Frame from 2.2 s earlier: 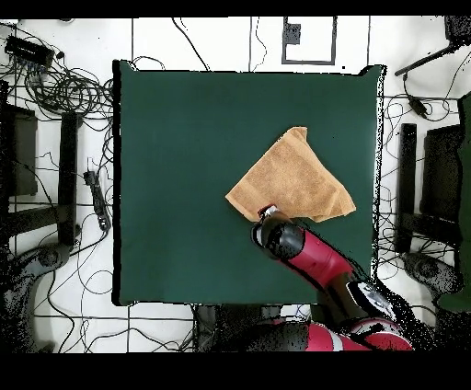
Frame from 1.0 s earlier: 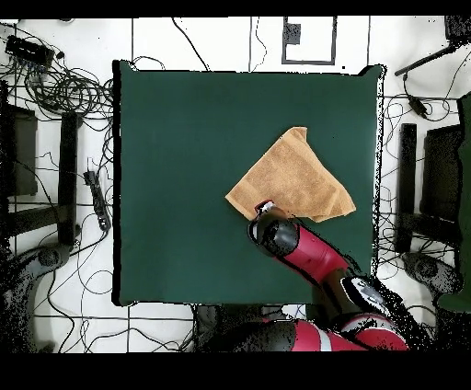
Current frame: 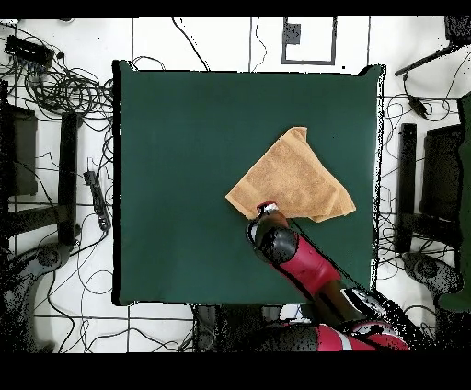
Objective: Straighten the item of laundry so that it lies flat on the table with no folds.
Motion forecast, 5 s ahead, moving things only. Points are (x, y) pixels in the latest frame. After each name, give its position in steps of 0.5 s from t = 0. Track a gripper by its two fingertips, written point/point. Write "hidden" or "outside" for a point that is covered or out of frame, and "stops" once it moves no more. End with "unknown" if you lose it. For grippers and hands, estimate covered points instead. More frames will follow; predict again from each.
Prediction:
tan towel: (289, 185) (289, 185) (289, 185) (289, 185) (289, 186) (284, 192) (273, 204) (264, 213) (261, 215) stops
gripper: (270, 214)/(270, 214) (270, 214)/(270, 214) (270, 214)/(270, 214) (270, 215)/(270, 215) (269, 215)/(269, 215) (259, 219)/(259, 219) (239, 234)/(239, 234) (224, 242)/(224, 242) (223, 242)/(223, 242) (224, 241)/(222, 254) (225, 241)/(224, 254)

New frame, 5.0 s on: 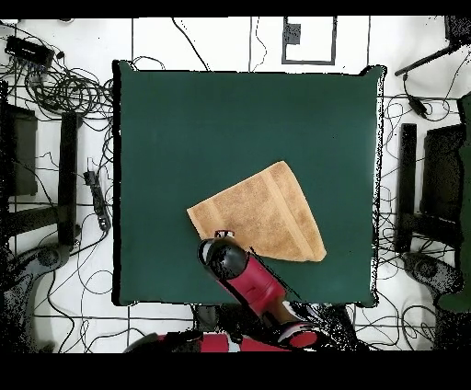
gripper: (225, 241)/(224, 254) (225, 241)/(225, 255) (234, 249)/(233, 263) (239, 248)/(238, 262) (247, 233)/(246, 247) (256, 220)/(255, 234) (260, 211)/(260, 225) (261, 209)/(260, 222) (266, 199)/(266, 213) (278, 181)/(278, 195) (290, 174)/(290, 188)

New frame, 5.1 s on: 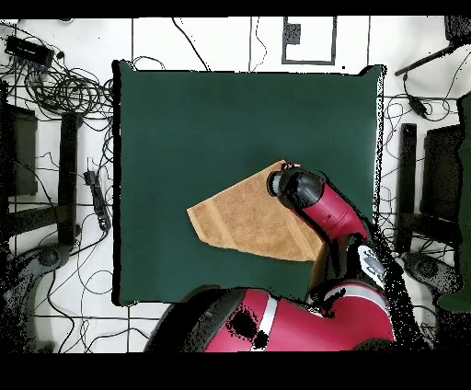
gripper: (290, 174)/(290, 188) (287, 172)/(286, 186) (287, 170)/(286, 184) (289, 162)/(288, 176) (289, 154)/(289, 168) (288, 150)/(287, 164) (282, 146)/(281, 160) (277, 148)/(276, 162) stops

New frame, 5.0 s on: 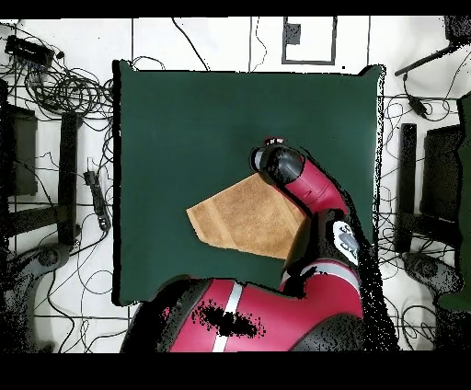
gripper: (274, 149)/(274, 162) (277, 150)/(277, 164) (282, 147)/(282, 162) (284, 147)/(284, 161) (283, 153)/(282, 167) (280, 158)/(280, 172) (281, 158)/(280, 172) (282, 158)/(281, 172) (284, 155)/(283, 169) stops

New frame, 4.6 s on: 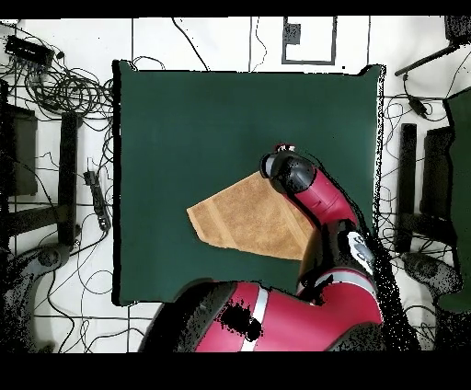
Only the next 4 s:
tan towel: (260, 216) (260, 214) (261, 213) (261, 213) (261, 212) (261, 211) (261, 210) (263, 199) (266, 185)
gripper: (284, 154)/(283, 168) (284, 158)/(283, 166) (283, 162)/(283, 162) (283, 161)/(283, 161) (284, 161)/(284, 161) (284, 160)/(284, 160) (284, 159)/(284, 159) (287, 145)/(287, 145) (290, 128)/(290, 128)

